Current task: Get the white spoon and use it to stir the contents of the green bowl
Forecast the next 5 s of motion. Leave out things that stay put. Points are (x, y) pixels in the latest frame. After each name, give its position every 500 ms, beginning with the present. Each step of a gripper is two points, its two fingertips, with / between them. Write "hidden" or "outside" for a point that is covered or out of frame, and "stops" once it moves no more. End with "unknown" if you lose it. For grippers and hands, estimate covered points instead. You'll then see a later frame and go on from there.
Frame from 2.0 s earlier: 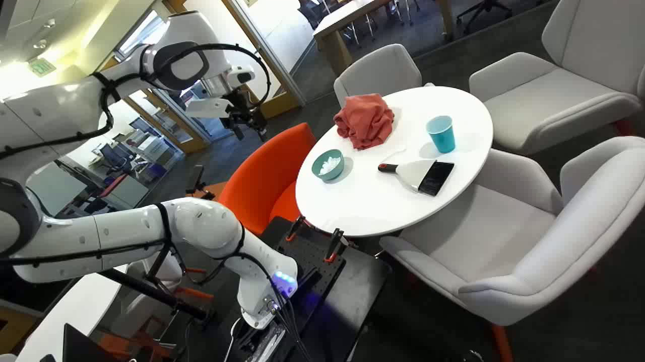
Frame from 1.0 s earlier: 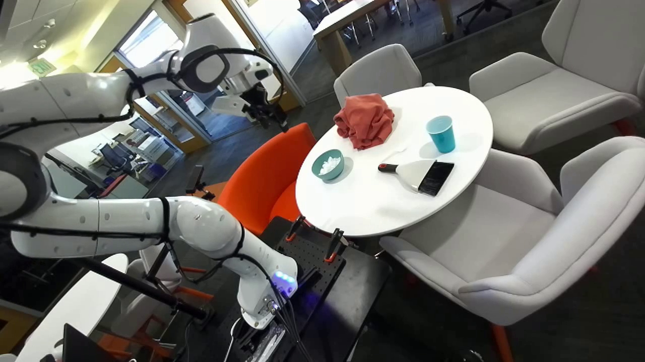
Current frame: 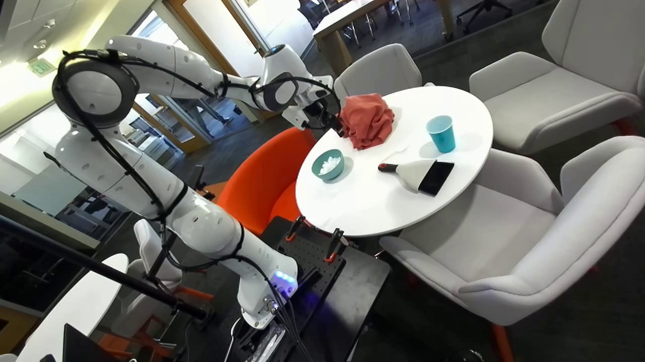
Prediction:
white plastic spoon: (394, 154) (394, 154) (394, 154) (394, 154) (394, 154) (394, 154) (394, 154) (394, 154) (391, 153) (359, 146) (333, 147)
gripper: (343, 134)/(330, 127) (347, 133)/(335, 125) (363, 140)/(352, 131) (376, 152)/(366, 142) (382, 155)/(372, 145) (386, 159)/(377, 149) (388, 161)/(381, 153) (389, 158)/(386, 156) (386, 155)/(385, 154) (356, 148)/(354, 147) (322, 149)/(320, 149)

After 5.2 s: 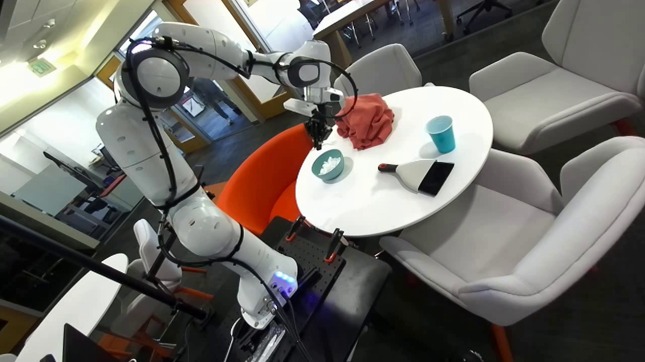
white plastic spoon: (322, 147) (303, 148) (295, 148) (288, 148) (289, 146) (295, 143) (301, 144) (306, 151) (311, 157) (318, 158) (323, 159)
gripper: (319, 149)/(318, 148) (304, 149)/(302, 148) (284, 152)/(283, 151) (281, 150)/(280, 148) (276, 148)/(276, 146) (287, 141)/(287, 139) (296, 140)/(297, 139) (303, 153)/(303, 151) (305, 153)/(305, 152) (312, 155)/(313, 153) (319, 154)/(319, 152)

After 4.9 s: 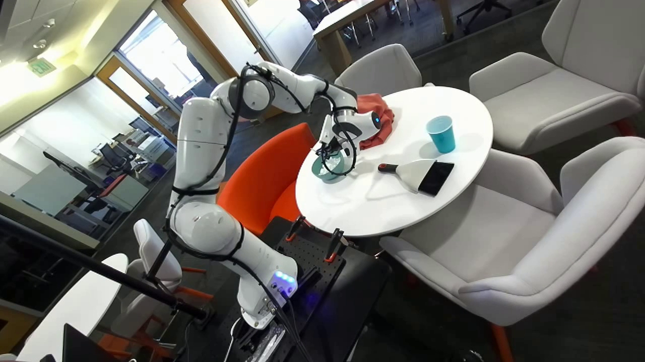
gripper: (318, 154)/(318, 153) (319, 152)/(319, 150) (311, 154)/(311, 152) (311, 161)/(312, 160) (317, 163)/(317, 161) (322, 161)/(322, 159) (319, 161)/(319, 159) (313, 161)/(313, 160) (310, 165)/(310, 163) (314, 168)/(314, 166) (321, 166)/(321, 164)

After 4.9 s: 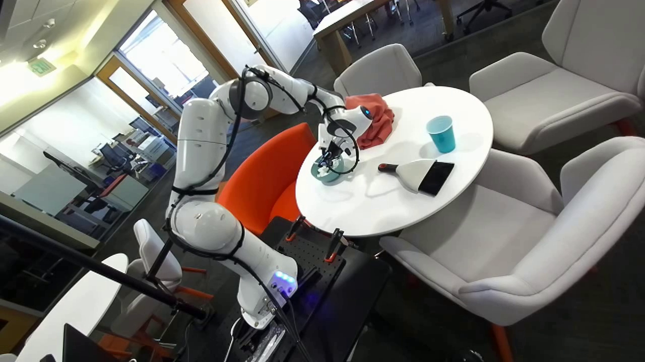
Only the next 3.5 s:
white plastic spoon: (324, 168) (316, 162) (307, 156) (302, 152) (314, 158) (326, 164) (341, 174) (350, 180)
gripper: (320, 166)/(320, 165) (315, 164)/(315, 162) (306, 155)/(306, 153) (293, 151)/(293, 149) (309, 158)/(309, 156) (324, 160)/(324, 158) (340, 169)/(341, 167) (347, 189)/(349, 184)

